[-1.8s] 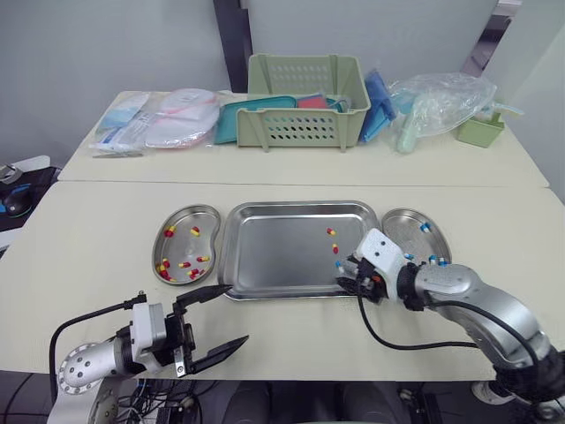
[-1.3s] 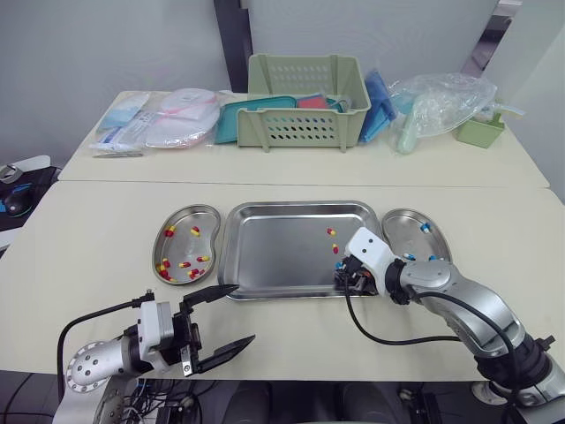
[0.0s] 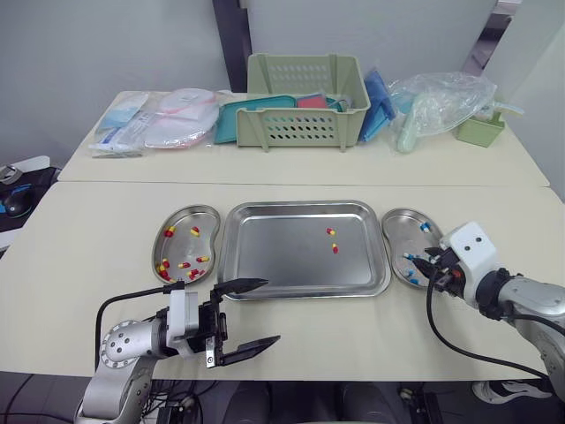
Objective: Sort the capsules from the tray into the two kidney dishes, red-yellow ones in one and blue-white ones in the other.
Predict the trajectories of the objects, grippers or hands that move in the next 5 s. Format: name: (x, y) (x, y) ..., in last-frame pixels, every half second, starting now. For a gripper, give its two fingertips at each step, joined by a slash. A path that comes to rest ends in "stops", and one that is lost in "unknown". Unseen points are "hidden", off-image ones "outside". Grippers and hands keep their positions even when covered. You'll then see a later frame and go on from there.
left gripper: (268, 281)/(281, 336) (197, 294)/(220, 334) (125, 307)/(158, 333) (53, 321)/(97, 331) (73, 319)/(115, 331) (94, 318)/(133, 331) (198, 284)/(224, 308) (293, 254)/(303, 279) (321, 242)/(328, 260) (332, 240)/(340, 257) (339, 240)/(347, 257)
right gripper: (425, 250)/(412, 259) (446, 254)/(433, 274) (466, 259)/(455, 289) (487, 263)/(476, 304) (450, 270)/(431, 307) (412, 276)/(387, 310) (412, 284)/(387, 318) (411, 286)/(386, 321) (409, 284)/(383, 317) (407, 286)/(380, 318) (404, 285)/(377, 317)

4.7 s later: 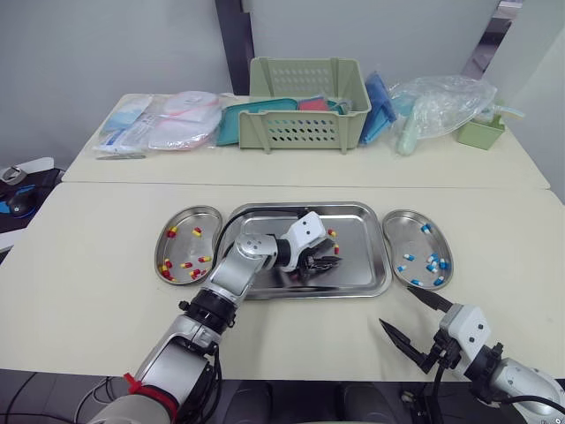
red-yellow capsule: (336, 249) (336, 249) hidden hidden hidden hidden (170, 254) stops
left gripper: (335, 242)/(343, 259) (342, 239)/(350, 256) (328, 244)/(330, 248) (281, 237)/(284, 242) (209, 236)/(213, 238) (172, 232)/(184, 235) (124, 224)/(157, 229) (68, 282)/(112, 286) (49, 316)/(95, 319) (58, 312)/(103, 317) (77, 308)/(120, 318)
right gripper: (406, 286)/(379, 318) (403, 284)/(375, 316) (395, 283)/(369, 317) (377, 279)/(357, 321) (346, 271)/(334, 318) (340, 269)/(327, 314) (352, 263)/(337, 307) (435, 259)/(414, 294) (481, 258)/(458, 289) stops

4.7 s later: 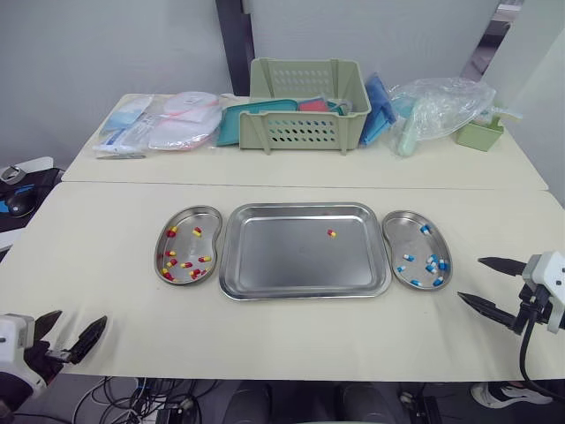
left gripper: (62, 310)/(107, 316) (88, 307)/(129, 318) (117, 308)/(153, 325) (126, 316)/(162, 337) (177, 287)/(207, 313) (240, 249)/(262, 281) (286, 226)/(301, 259) (307, 225)/(318, 254) (328, 225)/(334, 248) (338, 230)/(341, 240) (318, 206)/(320, 211)
right gripper: (478, 259)/(456, 291) (476, 255)/(455, 288) (426, 287)/(411, 329) (394, 283)/(372, 322) (390, 280)/(364, 316) (391, 280)/(363, 313) (391, 281)/(361, 313) (390, 283)/(360, 314) (388, 285)/(358, 316) (388, 285)/(358, 317) (382, 282)/(354, 315)

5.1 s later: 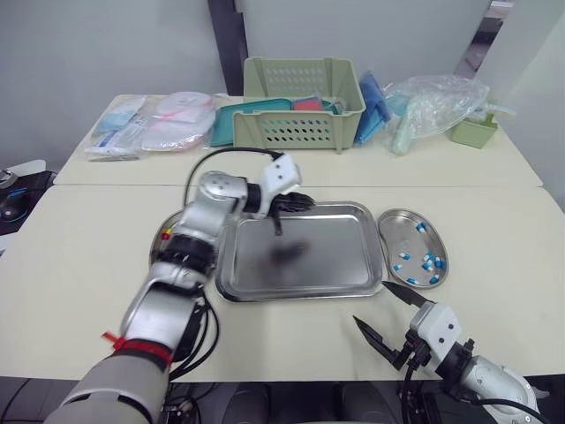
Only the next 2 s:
left gripper: (313, 200)/(315, 204) (222, 209)/(225, 212) (183, 224)/(190, 225) (122, 249)/(148, 254) (62, 274)/(106, 284)
right gripper: (380, 281)/(353, 314) (353, 274)/(335, 315) (345, 268)/(332, 311) (388, 261)/(377, 303) (432, 254)/(423, 296)

